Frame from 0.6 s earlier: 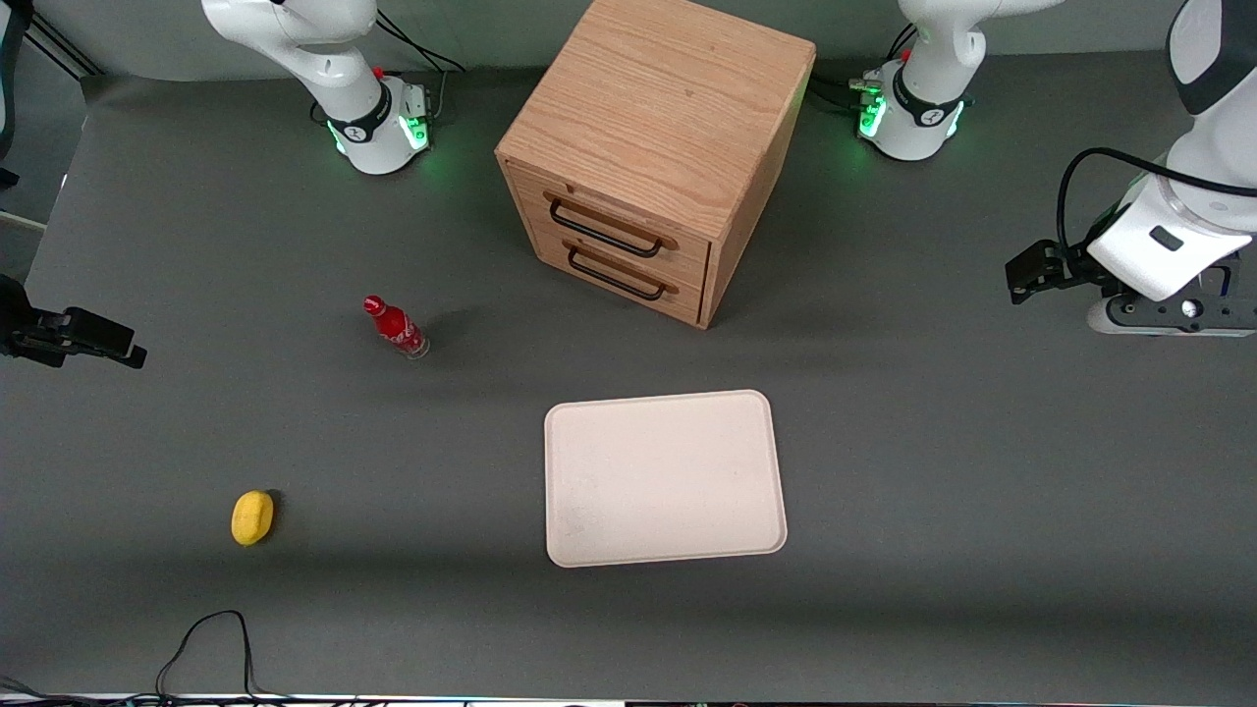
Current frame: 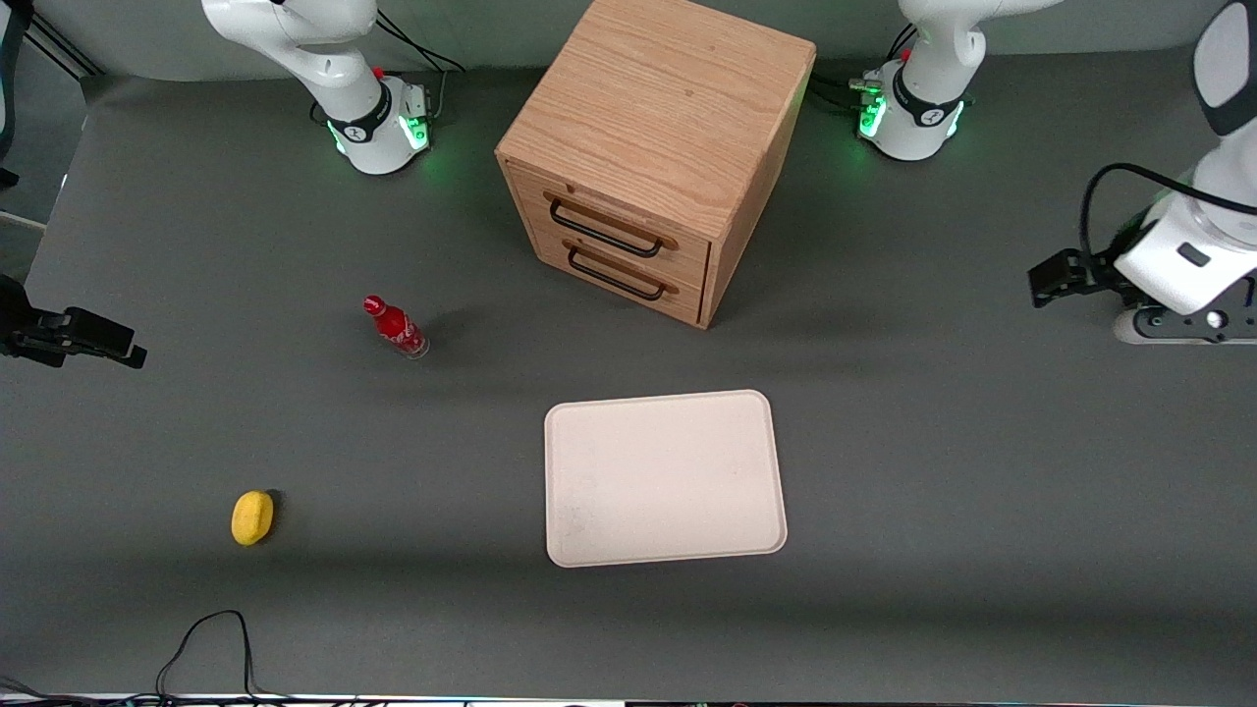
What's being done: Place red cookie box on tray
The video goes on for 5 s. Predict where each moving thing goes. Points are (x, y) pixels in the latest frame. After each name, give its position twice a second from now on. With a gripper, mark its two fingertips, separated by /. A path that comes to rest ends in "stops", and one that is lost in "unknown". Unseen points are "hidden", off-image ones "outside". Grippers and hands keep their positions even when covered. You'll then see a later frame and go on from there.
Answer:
red cookie box: hidden hidden (1173, 269) (1173, 269) (1173, 269) (1171, 274) (1165, 284) (1128, 320) (1006, 359) (895, 383) (846, 410)
right gripper: (1031, 273)/(1037, 304) (1118, 256)/(1119, 287) (1205, 240)/(1202, 270) (1201, 231)/(1192, 257) (1178, 237)/(1169, 261) (1175, 243)/(1167, 270) (1177, 253)/(1169, 285) (1139, 292)/(1127, 326) (1000, 327)/(1003, 363) (876, 360)/(882, 389) (823, 391)/(828, 418)

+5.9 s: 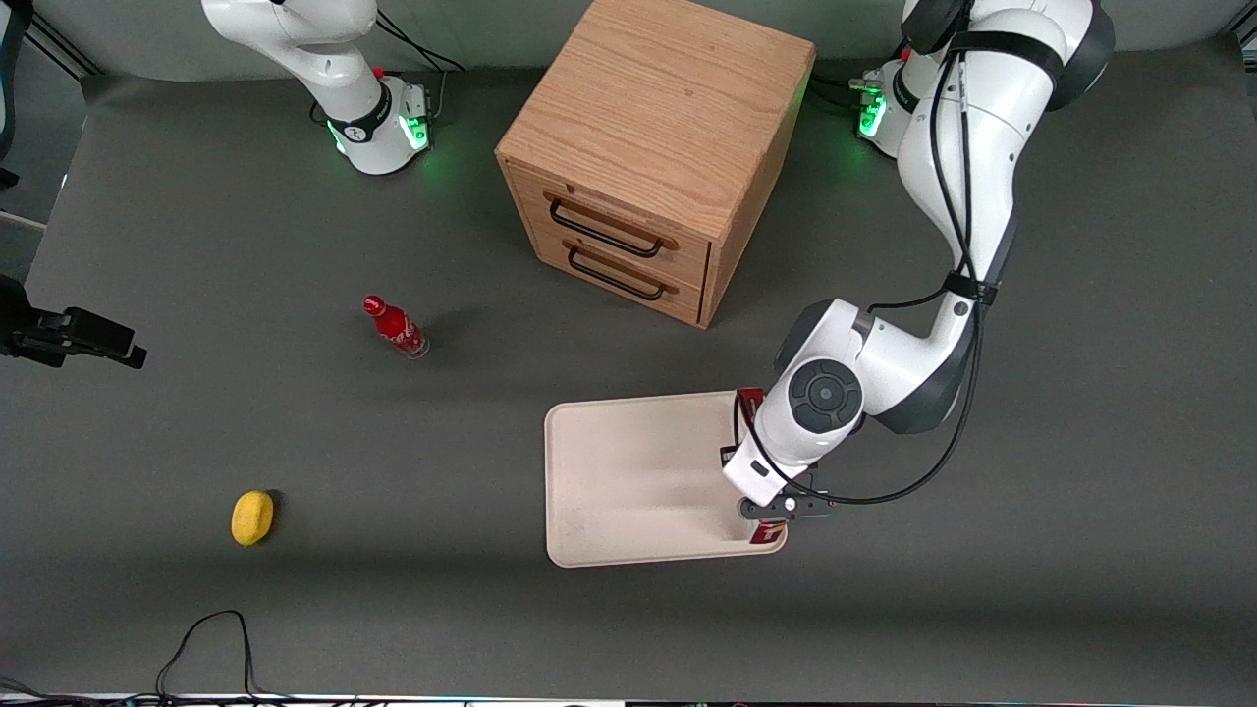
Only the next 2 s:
right gripper: (723, 450)/(727, 471) (741, 450)/(745, 471) (760, 450)/(764, 471) (933, 347)/(941, 374) (1049, 262)/(1054, 293)

